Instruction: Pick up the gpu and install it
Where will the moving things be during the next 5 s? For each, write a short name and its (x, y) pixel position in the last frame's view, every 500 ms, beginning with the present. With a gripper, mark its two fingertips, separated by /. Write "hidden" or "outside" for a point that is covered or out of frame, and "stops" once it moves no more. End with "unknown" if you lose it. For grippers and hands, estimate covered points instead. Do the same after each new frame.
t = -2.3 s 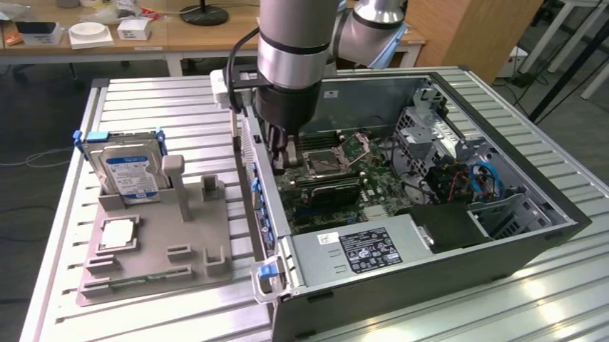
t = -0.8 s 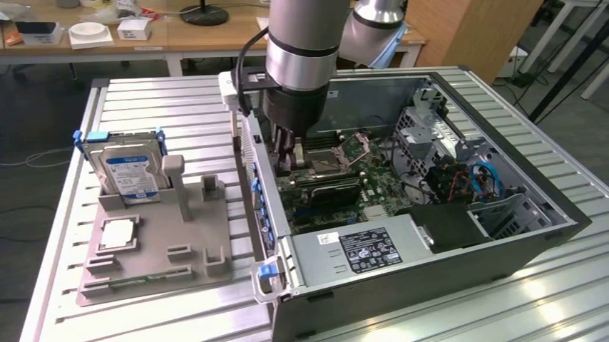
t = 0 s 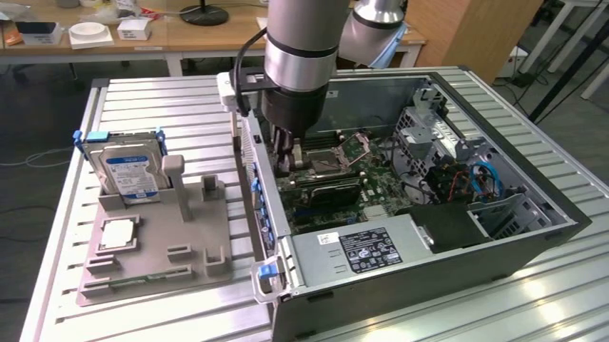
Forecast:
gripper: (282, 175)/(282, 175) (279, 175)/(279, 175) (278, 175)/(278, 175) (278, 175)/(278, 176) (277, 171)/(278, 172) (277, 172)/(277, 173) (277, 175)/(277, 175) (278, 177)/(278, 178) (281, 179)/(281, 179) (293, 178)/(294, 178) (307, 178)/(307, 179)

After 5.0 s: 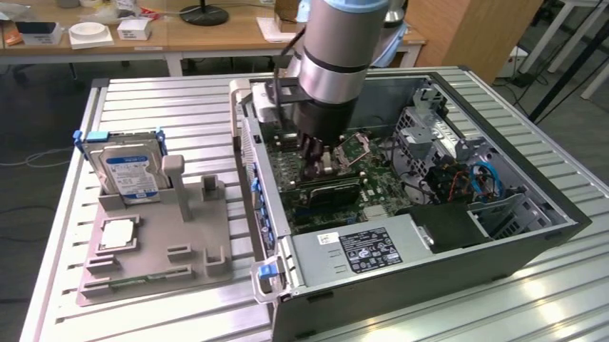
gripper: (307, 178)/(307, 179) (319, 179)/(319, 180) (330, 180)/(330, 181) (331, 184)/(331, 185) (331, 187)/(331, 187) (331, 187)/(331, 188) (330, 189)/(330, 189) (330, 187)/(330, 188) (332, 179)/(333, 179) (335, 170)/(335, 170) (336, 167)/(336, 167)

